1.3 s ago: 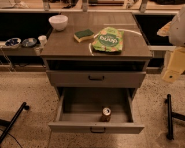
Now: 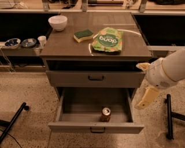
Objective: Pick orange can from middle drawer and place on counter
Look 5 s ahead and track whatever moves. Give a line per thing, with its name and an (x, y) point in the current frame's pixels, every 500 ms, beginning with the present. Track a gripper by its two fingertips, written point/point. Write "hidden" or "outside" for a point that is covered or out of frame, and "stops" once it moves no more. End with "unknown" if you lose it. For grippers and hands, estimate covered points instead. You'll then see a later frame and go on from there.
robot gripper: (136, 108)/(136, 66) (127, 113)/(129, 73) (118, 117)/(122, 80) (110, 121)/(115, 86) (108, 119)/(114, 86) (102, 120)/(110, 92) (99, 119)/(109, 95) (100, 114)/(105, 100) (99, 114)/(104, 102) (100, 115)/(105, 104) (102, 112)/(106, 103)

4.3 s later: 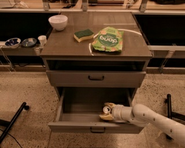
orange can: (106, 114) (107, 112) (112, 107) (122, 97) (137, 77) (141, 67) (143, 54) (142, 40) (142, 26) (143, 31) (140, 38)
robot gripper: (99, 116)/(105, 104) (101, 113)/(105, 103) (107, 107)/(110, 98) (115, 99)/(118, 88) (131, 76)/(133, 66) (136, 63)/(138, 56) (137, 49)/(140, 43) (136, 34)/(139, 29) (135, 20)/(139, 16) (136, 25)/(140, 21) (133, 32)/(137, 27)

